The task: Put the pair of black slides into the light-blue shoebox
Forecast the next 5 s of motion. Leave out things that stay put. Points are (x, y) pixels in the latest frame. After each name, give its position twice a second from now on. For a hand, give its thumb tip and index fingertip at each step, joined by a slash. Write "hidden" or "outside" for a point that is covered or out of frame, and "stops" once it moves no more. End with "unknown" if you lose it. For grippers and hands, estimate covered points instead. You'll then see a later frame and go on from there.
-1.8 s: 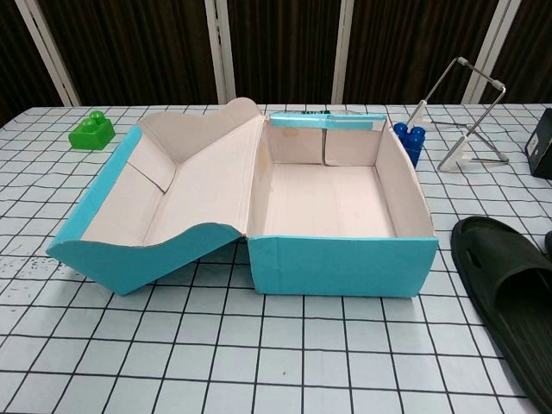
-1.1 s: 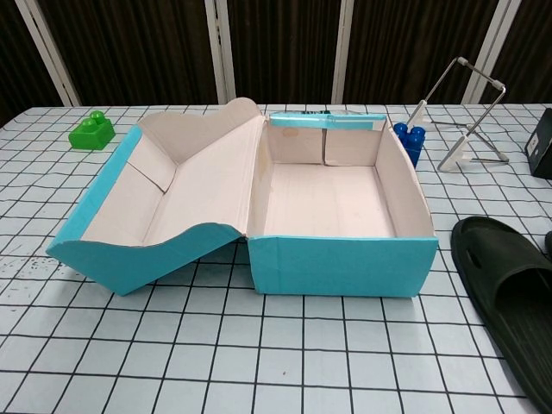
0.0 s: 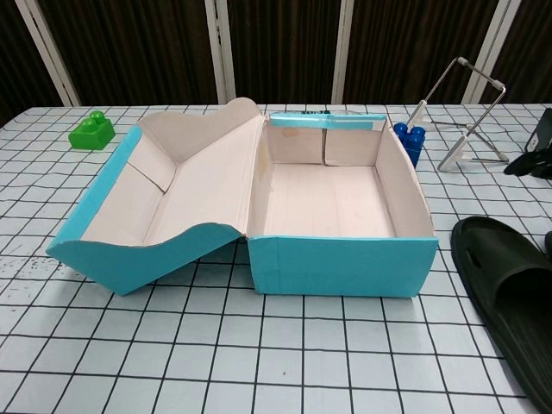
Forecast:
black slide sandal: (520, 312) (520, 312) (520, 312) (519, 312) (515, 311) (512, 309) (521, 295) (534, 246) (454, 156) (380, 88) (333, 108)
five-fingered robot hand: (550, 240)/(505, 172) (543, 267)/(469, 198) (543, 273)/(473, 212) (544, 273)/(478, 220) (536, 272)/(477, 222) (528, 267)/(478, 217) (543, 250)/(494, 198) (550, 200)/(512, 148) (486, 114)/(460, 66) (422, 52)/(409, 1) (369, 84)/(364, 14)

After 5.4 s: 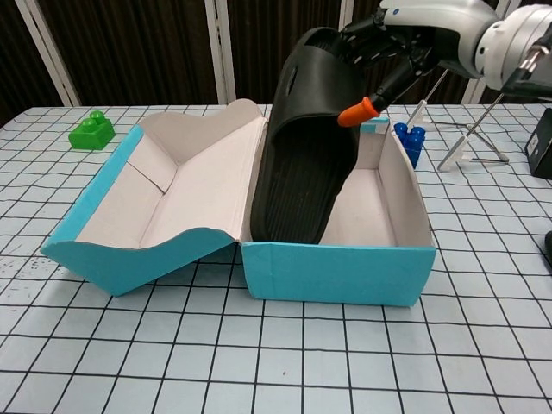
light-blue shoebox: (250, 206) (239, 216) (232, 223) (223, 231) (215, 238) (210, 246) (205, 242) (200, 226) (196, 223) (190, 233) (189, 235)
black slide sandal: (308, 141) (279, 164) (271, 185) (262, 204) (255, 220) (251, 234) (248, 230) (245, 213) (242, 211) (237, 223) (240, 226)
five-fingered robot hand: (339, 122)/(329, 53) (309, 145)/(301, 79) (302, 167)/(292, 103) (292, 191)/(282, 127) (290, 213)/(281, 147) (288, 233)/(282, 165) (279, 232)/(276, 166) (272, 213)/(274, 151) (271, 215)/(274, 153) (272, 231)/(271, 165) (276, 238)/(274, 169)

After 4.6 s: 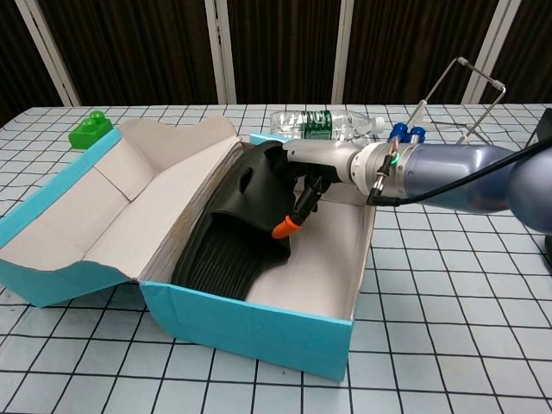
light-blue shoebox: (189, 235) (189, 235) (198, 231) (198, 231) (203, 233) (208, 236) (208, 233) (214, 243) (212, 238) (205, 234) (196, 235)
black slide sandal: (236, 225) (241, 227) (250, 225) (247, 224) (250, 226) (255, 231) (264, 230) (270, 238) (267, 233) (260, 227) (254, 227)
five-fingered robot hand: (273, 235)/(271, 167) (277, 239)/(275, 170) (285, 241)/(283, 172) (284, 236)/(281, 168) (294, 238)/(287, 167) (307, 241)/(292, 166) (307, 225)/(290, 159) (315, 230)/(293, 165) (312, 222)/(287, 155) (307, 212)/(277, 140) (304, 208)/(267, 128)

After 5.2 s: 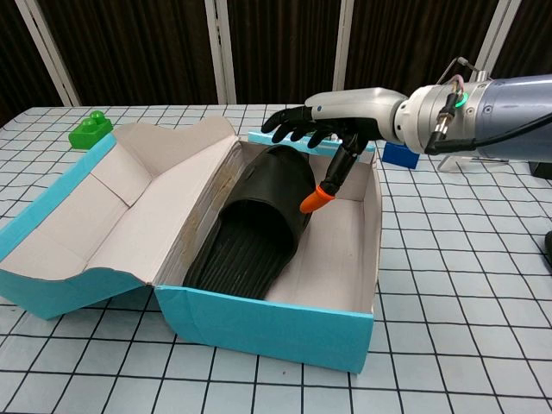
black slide sandal: (254, 228) (254, 228) (254, 228) (252, 234) (251, 240) stops
five-fingered robot hand: (301, 210)/(262, 131) (286, 199)/(249, 125) (260, 204)/(230, 155) (257, 210)/(231, 165) (251, 182)/(225, 136) (394, 136)/(357, 81) outside outside outside outside outside

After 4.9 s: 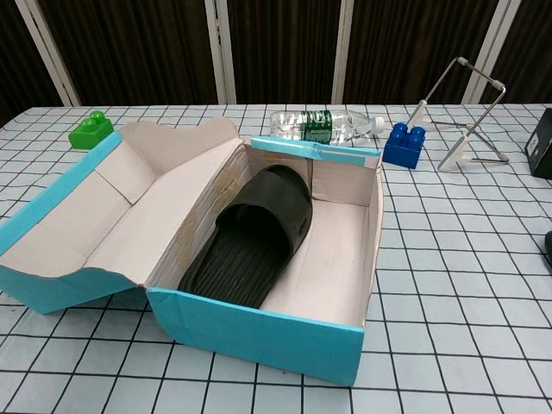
light-blue shoebox: (194, 239) (194, 239) (194, 239) (194, 239) (194, 239) (194, 239) (194, 239) (195, 239) (196, 238) (202, 235) (209, 231)
black slide sandal: (251, 241) (251, 241) (251, 241) (251, 241) (251, 241) (251, 241) (251, 241) (251, 241) (252, 240) (256, 235) (261, 228)
black slide sandal: (550, 252) (549, 252) (550, 235) (547, 147) (443, 93) (343, 95) (306, 118) (301, 141) (310, 166) (341, 169) (323, 173)
five-fingered robot hand: outside outside outside outside (461, 85)/(429, 26) (374, 73)/(349, 43) (323, 104)/(323, 77) (312, 126)/(323, 100) (319, 151)/(332, 125) (348, 155)/(361, 131) (334, 165)/(347, 128)

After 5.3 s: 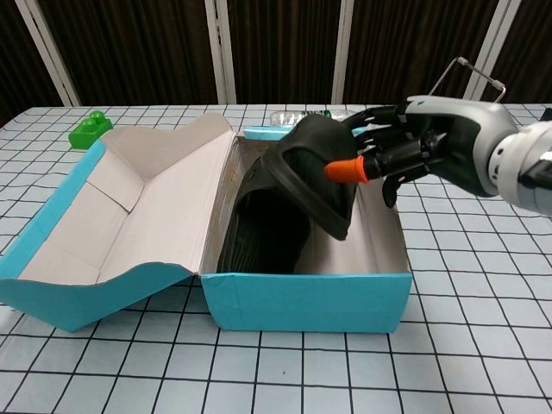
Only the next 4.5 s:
light-blue shoebox: (214, 229) (214, 229) (223, 228) (224, 239) (227, 248) (239, 250) (244, 253) stops
black slide sandal: (264, 224) (264, 224) (266, 221) (271, 229) (277, 234) (290, 236) (295, 239) stops
black slide sandal: (312, 175) (318, 209) (325, 218) (329, 223) (333, 224) (348, 227) (355, 229) (360, 230) stops
five-fingered robot hand: (325, 172)/(339, 127) (328, 210)/(340, 154) (336, 235)/(349, 173) (341, 254)/(347, 181) (348, 261)/(348, 180) (361, 261)/(357, 175) (394, 253)/(370, 162) (432, 236)/(392, 148) (484, 139)/(461, 85) outside

